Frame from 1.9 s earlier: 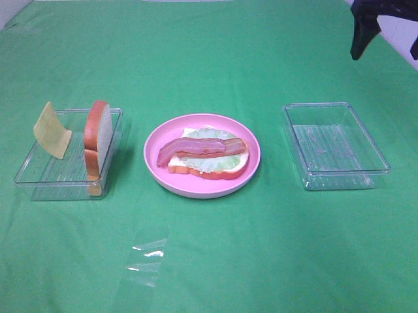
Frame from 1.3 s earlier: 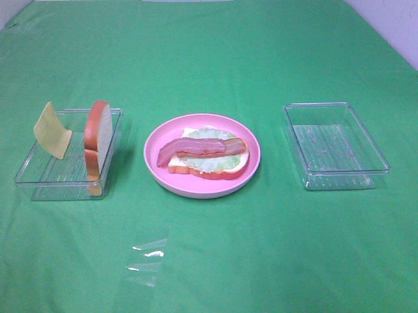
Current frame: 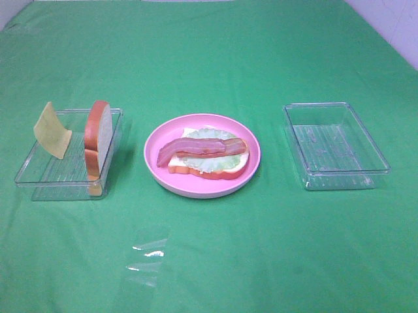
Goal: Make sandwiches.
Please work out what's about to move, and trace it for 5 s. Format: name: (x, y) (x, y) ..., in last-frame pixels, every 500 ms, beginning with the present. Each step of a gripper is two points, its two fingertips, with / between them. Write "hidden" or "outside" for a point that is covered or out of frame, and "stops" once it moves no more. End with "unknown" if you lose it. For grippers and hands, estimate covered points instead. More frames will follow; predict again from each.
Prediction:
left gripper: outside outside outside outside outside outside (3, 80)/(56, 85) (23, 113)/(81, 119) (24, 123)/(78, 130) (30, 125)/(71, 131) (35, 126)/(66, 131)

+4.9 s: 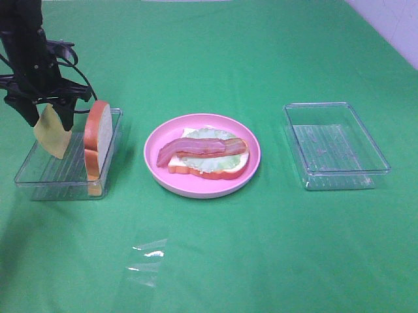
yellow cheese slice: (52, 131) (53, 133) (51, 110) (49, 81) (112, 72) (192, 68) (228, 93) (234, 118) (229, 133) (222, 142) (216, 150)
left gripper: (33, 127)/(68, 131) (40, 126)/(59, 129) (38, 102)/(51, 106) (32, 72)/(43, 77) (96, 66)/(106, 69) (178, 65)/(186, 65) (217, 89)/(224, 89) (224, 113)/(231, 115) (218, 129)/(225, 129) (200, 134)/(225, 131) (177, 137)/(228, 129)

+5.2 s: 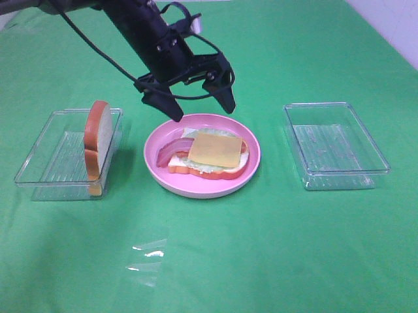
white bread slice: (98, 145) (98, 145) (98, 145) (98, 145) (98, 145) (97, 146) (94, 147) (91, 141) (82, 95) (146, 71) (205, 97)
left gripper: (178, 121)/(231, 113) (123, 68)/(185, 69) (61, 75)/(127, 88) (66, 103)/(123, 114) (71, 132)/(118, 139) (75, 146)/(112, 152) (80, 143)/(104, 151) (81, 137)/(99, 145) (70, 89)/(89, 97) (135, 71)/(152, 71) (195, 100)/(209, 96)

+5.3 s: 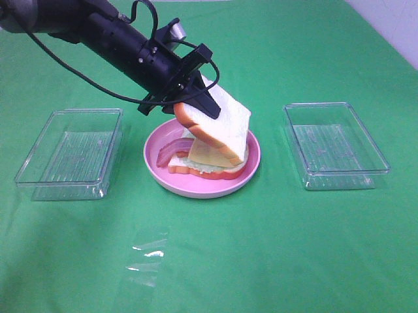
white bread slice: (214, 119) (219, 124) (221, 138) (224, 135) (216, 130) (212, 134) (208, 139) stops
left gripper: (203, 123)/(217, 118) (208, 128)/(222, 124) (209, 140)/(223, 136) (212, 137)/(226, 132) (204, 134)/(218, 128) (190, 137)/(218, 122) (164, 115)/(202, 100) (72, 57)/(123, 52) (0, 38)/(39, 40) outside outside

